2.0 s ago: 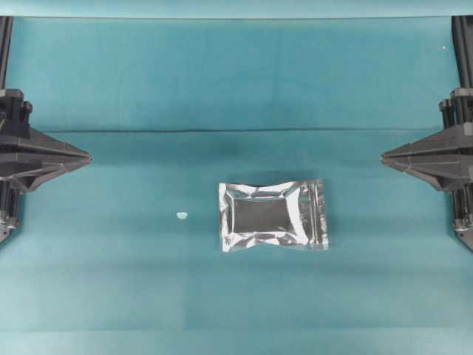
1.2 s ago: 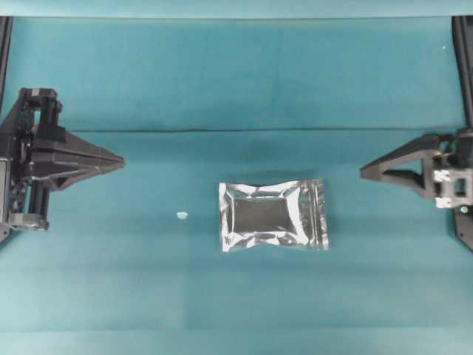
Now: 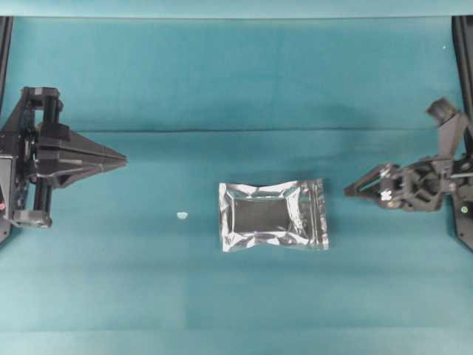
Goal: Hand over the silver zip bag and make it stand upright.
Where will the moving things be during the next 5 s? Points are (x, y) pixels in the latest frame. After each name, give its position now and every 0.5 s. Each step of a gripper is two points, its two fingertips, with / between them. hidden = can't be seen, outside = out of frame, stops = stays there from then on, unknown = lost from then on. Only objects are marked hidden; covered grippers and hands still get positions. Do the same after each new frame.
silver zip bag: (273, 215) (273, 215) (273, 215) (272, 215) (268, 216) (270, 213) (273, 212) (280, 213) (281, 213) (270, 214) (254, 211)
robot's left gripper: (126, 158)/(126, 158) (127, 154)/(127, 154) (126, 154)/(126, 154) (126, 154)/(126, 154) (125, 154)/(125, 154) (126, 154)/(126, 154) (120, 152)/(120, 152) (116, 152)/(116, 152) (116, 153)/(116, 153) (112, 155)/(112, 155) (111, 157)/(111, 157)
robot's right gripper: (345, 189)/(366, 193) (316, 207)/(340, 209) (299, 208)/(323, 210) (291, 209)/(311, 210) (296, 210)/(298, 210) (294, 203)/(296, 202) (291, 198)/(293, 197) (291, 198)/(293, 196) (293, 204)/(295, 201) (273, 203)/(274, 199) (251, 190)/(252, 186)

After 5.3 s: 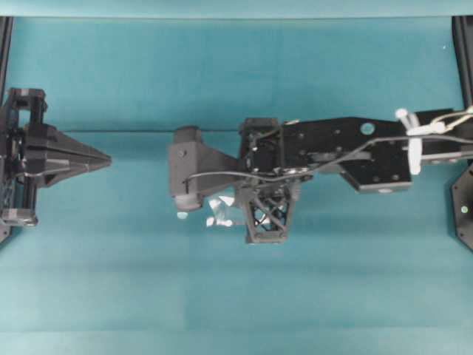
silver zip bag: (245, 210) (242, 207) (239, 205) stops
robot's left gripper: (112, 160)/(112, 160) (113, 161)/(113, 161) (134, 185)/(134, 185) (137, 168)/(134, 218) (157, 176)/(156, 223) (185, 179)/(187, 222) (217, 180)/(221, 222) (243, 184)/(248, 225) (247, 187)/(251, 223) (246, 198)/(247, 212) (244, 199)/(245, 213)
robot's right gripper: (245, 195)/(244, 191) (237, 191)/(236, 187) stops

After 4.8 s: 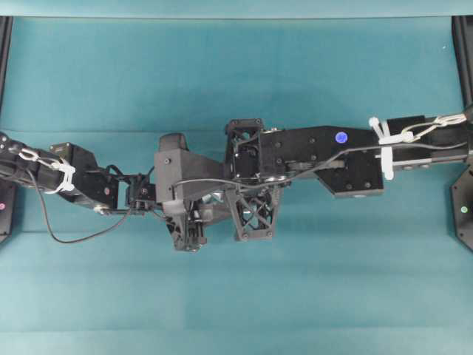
robot's right gripper: (236, 192)/(235, 188) (238, 218)/(235, 181) (243, 222)/(239, 170) (275, 200)/(281, 144) (304, 202)/(310, 146) (325, 201)/(329, 144) (327, 204)/(330, 147) (329, 206)/(331, 150) stops

